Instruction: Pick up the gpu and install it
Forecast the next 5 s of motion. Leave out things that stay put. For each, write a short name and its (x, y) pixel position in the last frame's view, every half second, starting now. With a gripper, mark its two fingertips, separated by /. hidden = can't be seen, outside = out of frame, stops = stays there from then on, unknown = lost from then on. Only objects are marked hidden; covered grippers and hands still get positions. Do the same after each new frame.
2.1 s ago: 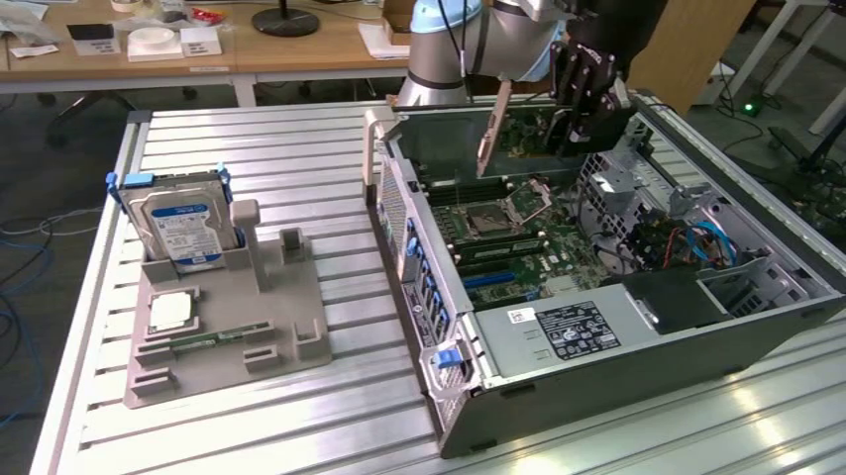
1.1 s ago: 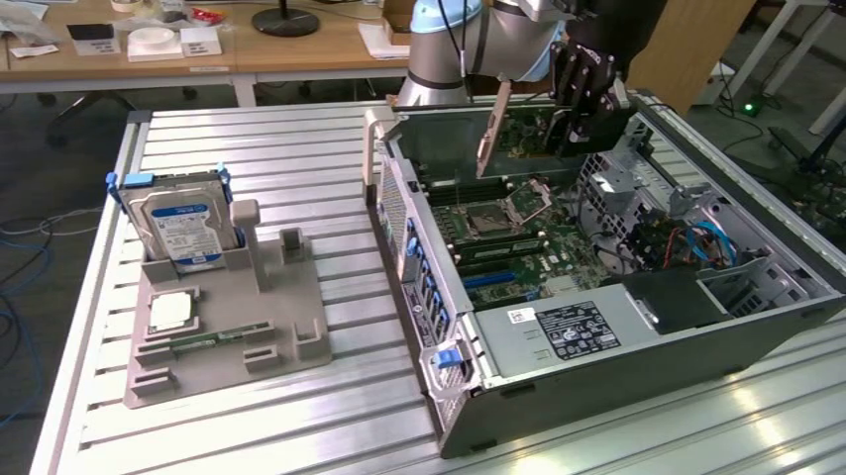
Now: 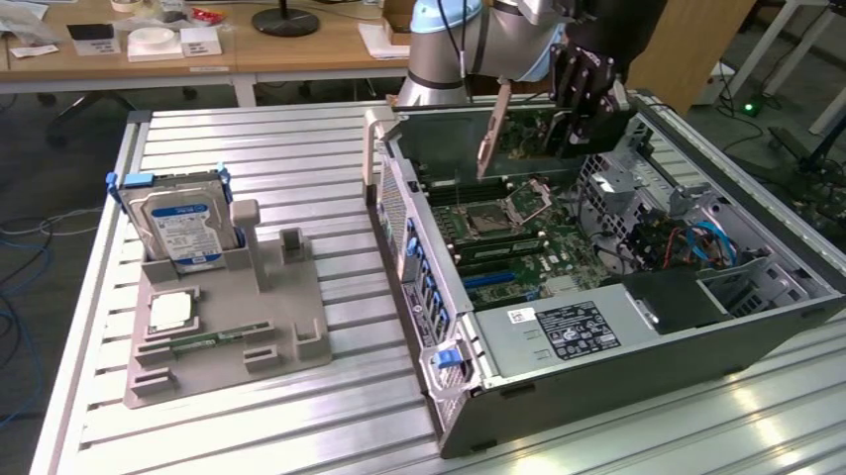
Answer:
graphics card with metal bracket: (555, 129) (554, 134) (552, 141) (546, 150) (541, 159) (536, 168) (531, 177) (529, 183) (526, 190) (523, 197) (519, 206)
gripper: (556, 147)/(563, 157) (557, 152)/(563, 163) (554, 158)/(560, 168) (545, 164)/(551, 175) (547, 176)/(553, 187) (539, 186)/(546, 197) (534, 193)/(540, 204) (532, 200)/(539, 211) (532, 207)/(538, 218) (528, 212)/(534, 223) (527, 220)/(533, 231)

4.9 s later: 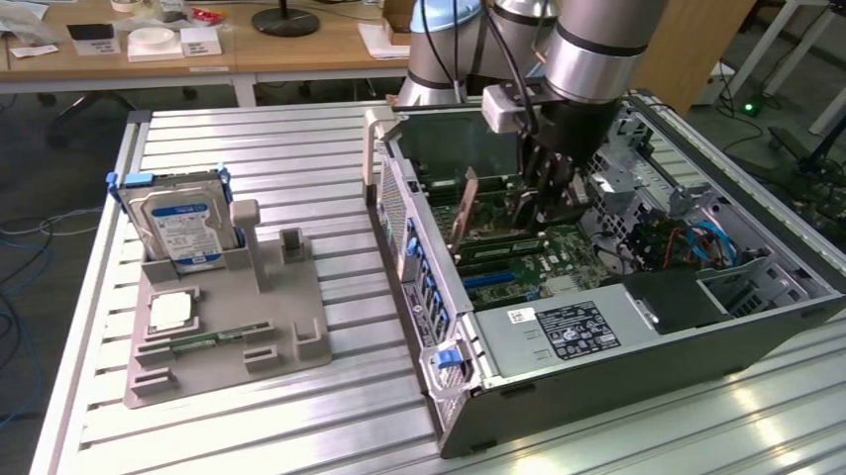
graphics card with metal bracket: (520, 205) (517, 211) (514, 216) (512, 220) (511, 223) (510, 225) (507, 229) (504, 233) (502, 237) (500, 240) (498, 244)
gripper: (528, 219)/(534, 230) (524, 224)/(530, 236) (521, 229)/(526, 241) (519, 234)/(524, 245) (516, 239)/(522, 250) (516, 239)/(522, 250) (515, 241)/(521, 252) (511, 246)/(517, 257) (508, 251)/(513, 262) (504, 255)/(510, 267) (503, 259)/(508, 270)

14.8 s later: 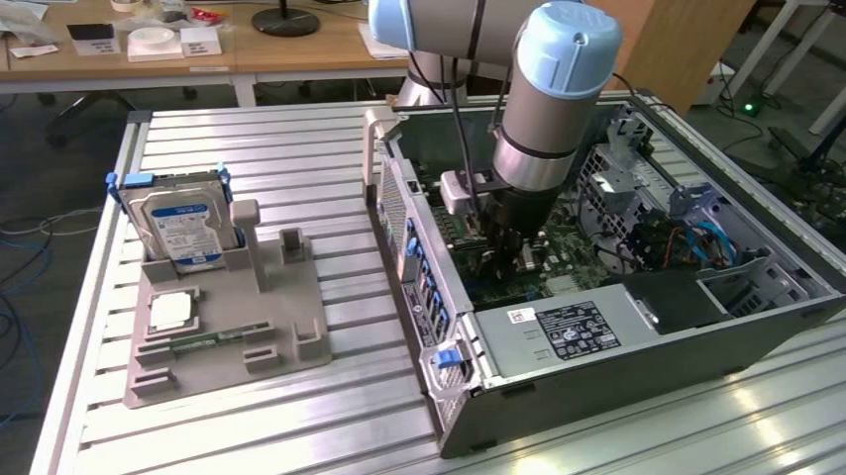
gripper: (490, 272)/(495, 283) (490, 273)/(494, 284) (489, 274)/(494, 285) (489, 274)/(494, 285) (489, 275)/(493, 286) (487, 277)/(492, 288) (487, 277)/(492, 289) (489, 275)/(494, 287) (492, 267)/(498, 282) (496, 258)/(502, 274) (499, 249)/(506, 265)

